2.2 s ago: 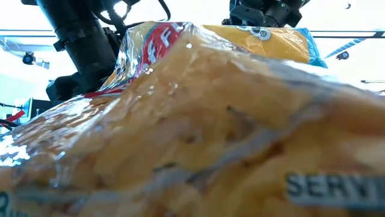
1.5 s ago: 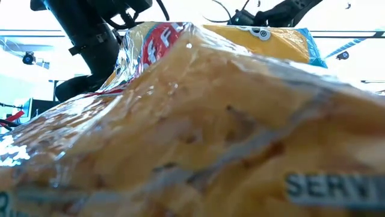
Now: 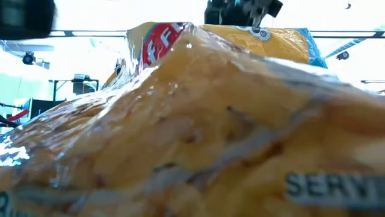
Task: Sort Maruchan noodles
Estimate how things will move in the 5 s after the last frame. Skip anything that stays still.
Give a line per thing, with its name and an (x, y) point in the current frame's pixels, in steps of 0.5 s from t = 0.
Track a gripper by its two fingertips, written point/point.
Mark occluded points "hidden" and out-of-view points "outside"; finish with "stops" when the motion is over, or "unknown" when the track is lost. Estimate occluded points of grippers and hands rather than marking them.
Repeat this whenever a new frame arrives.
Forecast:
blue and yellow beef ramen packet: (202, 137) (202, 137) (206, 136) (226, 130) (235, 127) (241, 127) (242, 126) (246, 128) (247, 130) (246, 126) (245, 105)
left gripper: outside outside outside (103, 175)/(140, 146) (149, 168)/(174, 155) (173, 160)/(194, 150) (178, 164)/(199, 154) (188, 160)/(209, 151) (191, 158)/(212, 150) (186, 152)/(206, 142) (165, 123)/(185, 109)
right gripper: (235, 57)/(247, 55) (245, 52)/(257, 55) (256, 48)/(269, 55) (274, 50)/(288, 61) (279, 55)/(288, 75) (264, 48)/(272, 76) (247, 54)/(264, 80) (244, 80)/(260, 93) (252, 100)/(263, 104) (254, 96)/(263, 98) (250, 68)/(259, 68)

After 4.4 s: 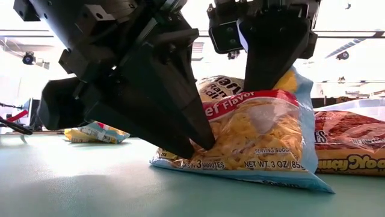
blue and yellow beef ramen packet: (247, 130) (245, 110) (247, 89) (264, 67) (291, 61) (333, 80) (344, 103) (334, 108) (330, 113) (326, 117) (325, 118)
left gripper: (190, 158)/(211, 149) (169, 129)/(189, 115) (153, 104)/(172, 86) (156, 91)/(174, 73) (162, 86)/(180, 69) (176, 94)/(192, 80) (182, 98)/(198, 86) (182, 99)/(198, 88) stops
right gripper: (255, 101)/(263, 104) (251, 73)/(259, 74) (251, 50)/(259, 48) (267, 45)/(273, 43) (294, 50)/(298, 47) (337, 71)/(340, 67) (351, 95)/(355, 91) (339, 101)/(343, 98) (332, 104)/(331, 100) (326, 102)/(321, 99) (300, 76)/(303, 72)

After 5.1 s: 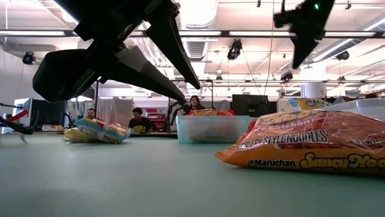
orange Saucy Noods packet: (318, 143) (318, 143) (318, 143) (315, 143) (305, 136) (300, 134) (298, 135) (295, 136) (293, 136) stops
left gripper: (184, 101)/(200, 89) (195, 104)/(209, 93) (258, 102)/(277, 88) (274, 139)/(294, 128) (254, 144)/(272, 138) (248, 144)/(266, 139) (245, 146)/(262, 141) (241, 146)/(260, 141) (239, 146)/(258, 139) (237, 146)/(256, 136) (229, 142)/(251, 126)
right gripper: (294, 69)/(300, 65) (314, 57)/(334, 57) (330, 82)/(324, 71) (332, 90)/(319, 75) (325, 91)/(313, 74) (309, 95)/(304, 79) (307, 114)/(296, 104) (290, 120)/(284, 109) (287, 119)/(282, 110) stops

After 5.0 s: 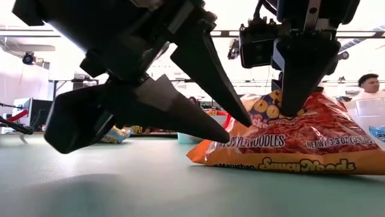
orange Saucy Noods packet: (291, 135) (263, 114) (221, 91) (216, 94) (216, 102) (217, 109) (217, 112) (216, 114) stops
left gripper: (228, 141)/(250, 125) (221, 140)/(242, 126) (190, 148)/(211, 135) (189, 145)/(208, 134) (192, 141)/(208, 132) (196, 137)/(209, 129) (194, 136)/(207, 129) (191, 135)/(204, 129) (187, 135)/(199, 128) (168, 129)/(180, 123) (179, 117)/(194, 112)
right gripper: (288, 116)/(284, 109) (258, 97)/(261, 91) (219, 79)/(224, 77) (218, 87)/(223, 84) (223, 98)/(227, 95) (227, 109)/(232, 106) (227, 104)/(231, 100) (225, 96)/(229, 92) (225, 86)/(230, 83) (251, 65)/(269, 62) (336, 62)/(322, 53)

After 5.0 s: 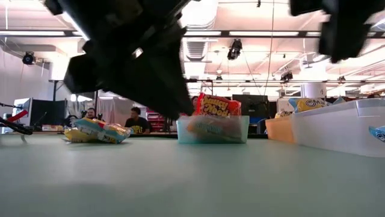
blue and yellow beef ramen packet: (383, 134) (381, 131) (369, 132) (322, 145) (321, 144) (321, 139) (321, 134) (322, 132) stops
left gripper: (177, 119)/(192, 114) (214, 93)/(230, 83) (244, 73)/(261, 59) (244, 73)/(261, 60) (247, 83)/(263, 73) (249, 114)/(265, 105) (250, 145)/(267, 137) (253, 165)/(271, 157) (257, 165)/(275, 158) stops
right gripper: (336, 62)/(322, 53) outside outside (297, 105)/(292, 59) (301, 78)/(292, 36) (327, 85)/(310, 39) (353, 92)/(328, 43) (364, 94)/(339, 44) (340, 88)/(335, 51) (330, 96)/(321, 79) (315, 92)/(309, 68)

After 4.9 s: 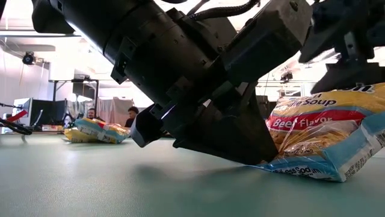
blue and yellow beef ramen packet: (325, 133) (325, 132) (322, 131) (318, 131) (317, 132) (317, 134) (317, 134) (317, 133) (316, 132) (316, 131) (311, 129)
left gripper: (257, 165)/(276, 158) (259, 163)/(276, 157) (259, 163)/(277, 157) (261, 163)/(279, 157) (264, 163)/(281, 157) (264, 163)/(282, 157) (269, 162)/(287, 156) (277, 161)/(294, 155) (277, 161)/(295, 156) (277, 161)/(295, 156) (266, 160)/(284, 155)
right gripper: (312, 93)/(300, 61) (328, 88)/(346, 96) (308, 102)/(337, 99) (302, 105)/(337, 99) (298, 105)/(339, 97) (296, 100)/(335, 97) (299, 104)/(334, 100) (295, 108)/(328, 103) (296, 111)/(321, 106) (299, 115)/(313, 108) (298, 112)/(310, 107)

